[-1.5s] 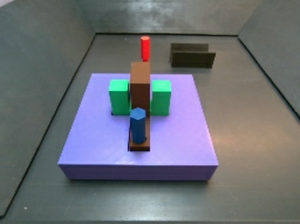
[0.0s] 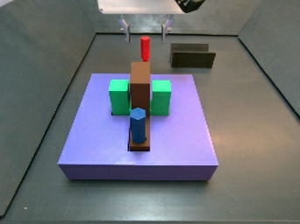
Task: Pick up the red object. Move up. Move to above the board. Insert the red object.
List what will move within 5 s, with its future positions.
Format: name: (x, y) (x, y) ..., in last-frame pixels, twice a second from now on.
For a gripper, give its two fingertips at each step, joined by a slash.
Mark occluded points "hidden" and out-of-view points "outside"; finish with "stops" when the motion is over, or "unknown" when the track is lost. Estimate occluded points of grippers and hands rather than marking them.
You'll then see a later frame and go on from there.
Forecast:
red peg: (145, 55) (145, 55) (145, 55) (146, 55) (147, 54) (147, 54) (148, 53) (148, 29) (149, 2) hidden hidden
gripper: (162, 42)/(129, 42) (161, 54)/(130, 55) (161, 52)/(131, 53) (156, 50)/(137, 50) (155, 48)/(141, 49) (155, 48)/(140, 48) (155, 48)/(141, 49) (156, 29)/(141, 30) outside outside outside

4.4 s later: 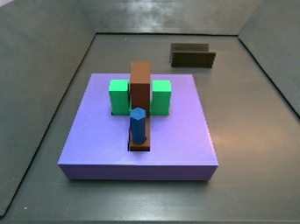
red peg: hidden hidden hidden (141, 2) (148, 22) (148, 45) (145, 53) (143, 54) (142, 57) (142, 63) (141, 67)
gripper: outside outside outside outside (159, 11)/(136, 10) (158, 42)/(138, 41) (155, 47)/(135, 45) (153, 49)/(134, 47) (152, 52)/(133, 49) (152, 59)/(133, 57) (150, 61)/(132, 58)

